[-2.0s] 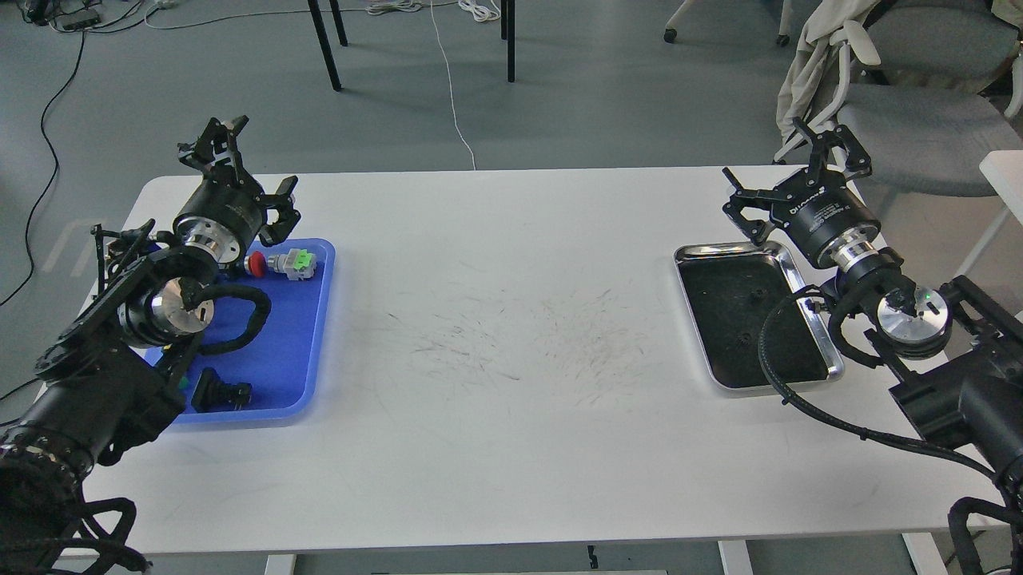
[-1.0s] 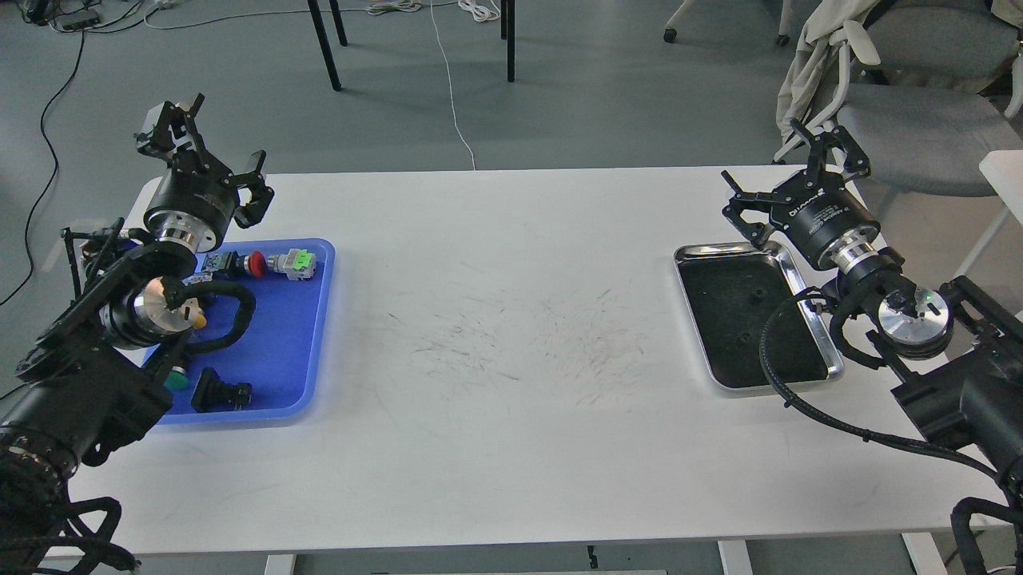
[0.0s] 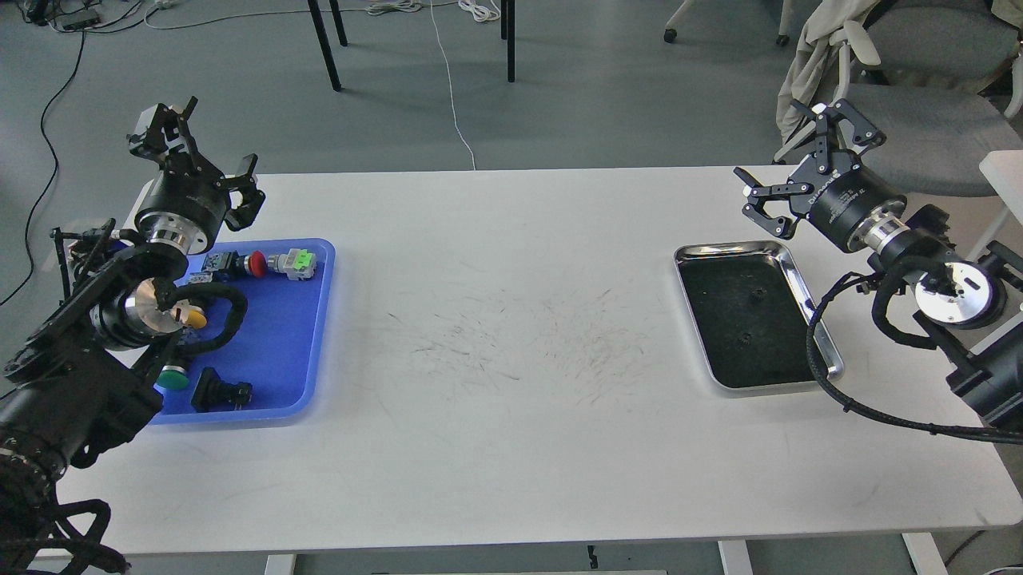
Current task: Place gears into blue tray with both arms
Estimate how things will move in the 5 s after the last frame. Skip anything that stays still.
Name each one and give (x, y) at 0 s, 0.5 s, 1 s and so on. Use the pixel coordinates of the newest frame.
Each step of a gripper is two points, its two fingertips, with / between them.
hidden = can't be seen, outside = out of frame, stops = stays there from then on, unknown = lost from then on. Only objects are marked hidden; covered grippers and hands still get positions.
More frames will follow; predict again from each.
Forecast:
small black gear: (758, 295) (758, 295) (758, 295) (758, 295) (758, 295) (753, 295) (747, 288) (601, 212) (500, 221) (452, 286) (473, 343)
robot's left gripper: (195, 103)/(252, 154) (194, 103)/(251, 154) (185, 101)/(244, 152) (174, 98)/(234, 149) (172, 96)/(232, 147) (174, 95)/(234, 146) (174, 94)/(234, 145) stops
robot's right gripper: (797, 104)/(746, 167) (784, 157)/(820, 207) (761, 253)/(824, 259) (744, 281)/(803, 286) (744, 283)/(792, 287) (757, 295)/(781, 297) (765, 289)/(770, 289) (660, 157)/(665, 158) (513, 216)/(519, 217) (451, 286)/(457, 288) (473, 344)/(487, 347)

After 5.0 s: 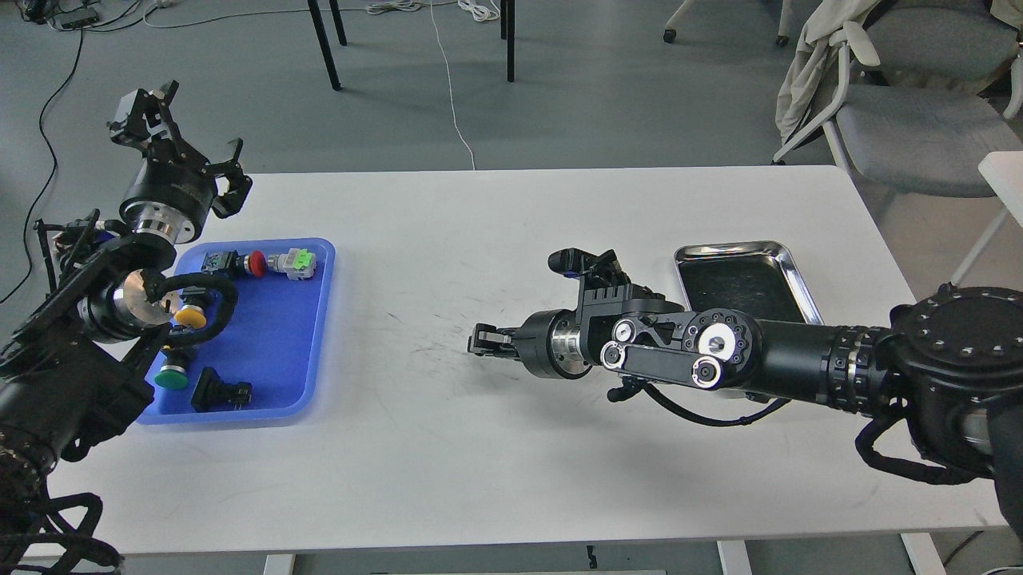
small black gear: (475, 348) (491, 358) (488, 367) (488, 367) (488, 367) hidden (487, 367) (482, 364) (428, 287) (308, 266) (261, 286)
robot's left gripper: (177, 87)/(238, 139) (176, 90)/(237, 141) (169, 91)/(228, 143) (263, 58)/(300, 124) (489, 238)/(451, 252) (528, 352)/(487, 309) (508, 372)/(481, 345) (485, 371)/(481, 367) (434, 259)/(428, 254) (309, 263)/(303, 260) (266, 288)/(260, 286)
robot's right gripper: (472, 344)/(489, 348) (463, 320)/(509, 333) (491, 172)/(525, 213) (670, 67)/(638, 129) (873, 109)/(806, 160) (882, 162)/(815, 206) (881, 160)/(814, 205) (878, 159)/(811, 203) stops

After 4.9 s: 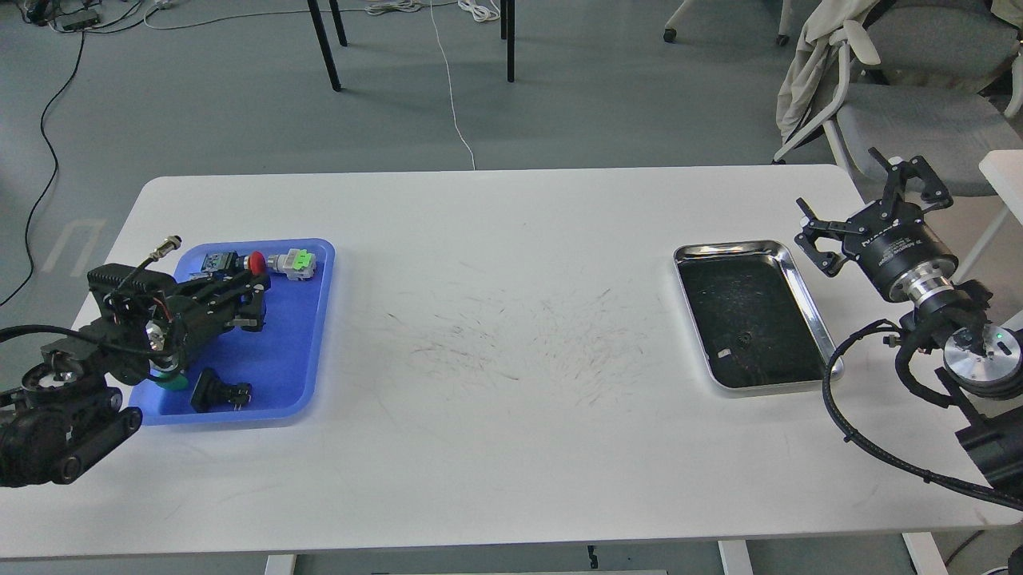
small black gear: (261, 283) (262, 299) stops
small black gear: (745, 337) (745, 337) (745, 337) (745, 337) (745, 337) (745, 337) (745, 337) (745, 337) (745, 337) (744, 337) (741, 311)
robot's left gripper: (267, 281)/(261, 280) (280, 305)/(253, 300) (280, 245)/(227, 242) (206, 31)/(181, 76) (296, 43)/(319, 105) (297, 87)/(333, 145) (299, 85)/(336, 142) (289, 84)/(327, 142) stops
robot's right gripper: (875, 154)/(808, 199) (876, 153)/(808, 198) (874, 151)/(806, 196) (873, 135)/(805, 182) (891, 99)/(825, 157) (817, 146)/(826, 212) (786, 272)/(843, 293) (714, 316)/(772, 322) (729, 335)/(784, 333) (745, 338)/(759, 336) (750, 337)/(752, 336)

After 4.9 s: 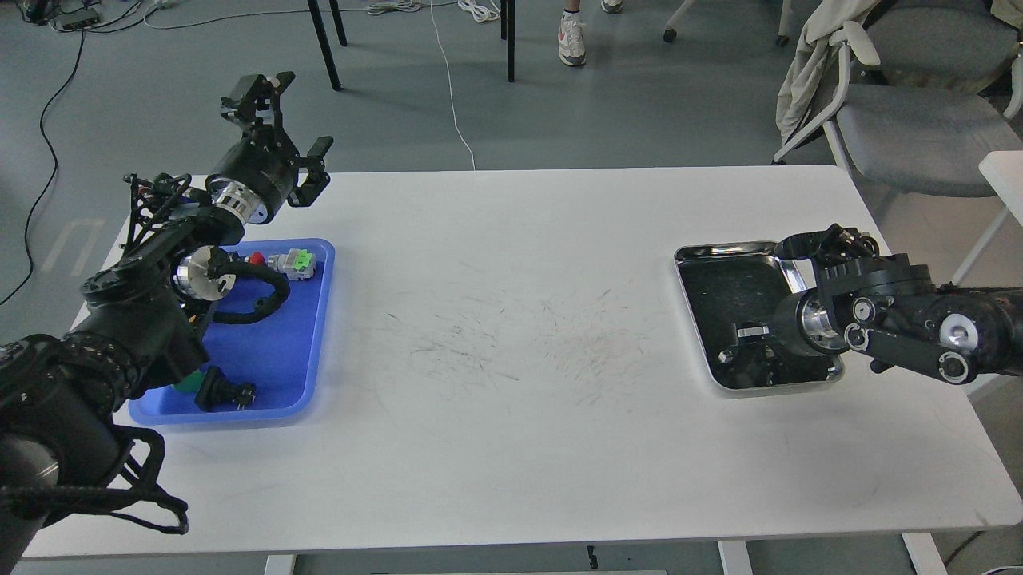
small black gear: (740, 337) (746, 189) (655, 139) (500, 225) (443, 291) (454, 309) (465, 328) (477, 319) (488, 305) (487, 305) (481, 312)
robot's left gripper: (291, 79)/(329, 137) (293, 77)/(331, 135) (299, 76)/(337, 134) (295, 75)/(332, 133) (293, 74)/(331, 132) (292, 74)/(330, 132) (291, 72)/(329, 131) (289, 74)/(327, 132) (286, 72)/(321, 132) (388, 60)/(390, 122) (555, 100)/(517, 132)
robot's right gripper: (752, 340)/(753, 340) (766, 220)/(767, 220) (677, 65)/(679, 66) (470, 225)/(471, 226) (483, 292)/(485, 293) (476, 319)/(490, 325) (457, 323)/(491, 338) (448, 253)/(487, 282) (511, 73)/(518, 138) (842, 36)/(778, 91) (893, 96)/(821, 140)

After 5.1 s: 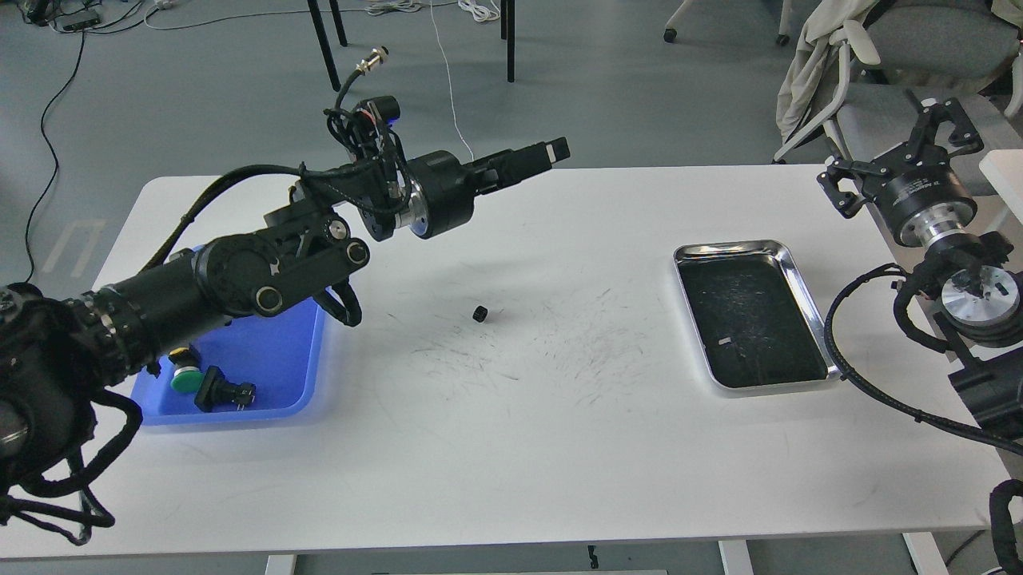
small black gear: (480, 313) (481, 312) (481, 311) (481, 311) (462, 291) (382, 217) (270, 286) (281, 331) (264, 328) (277, 324) (281, 323)
robot's left gripper: (566, 147)/(523, 161) (529, 302)/(489, 262) (501, 324)/(471, 292) (495, 320)/(481, 306) (478, 304)/(472, 299) (379, 212)/(372, 210) (271, 281)/(266, 285) (284, 328)/(279, 333) (268, 313)/(251, 332) (259, 276)/(228, 315) (236, 121)/(234, 177)
robot's right gripper: (912, 96)/(838, 140) (914, 140)/(842, 178) (902, 145)/(831, 184) (897, 141)/(826, 180) (893, 140)/(822, 179) (889, 135)/(819, 175) (882, 140)/(813, 181) (879, 142)/(811, 183) (867, 139)/(801, 182) (862, 137)/(796, 181) (862, 115)/(794, 161)

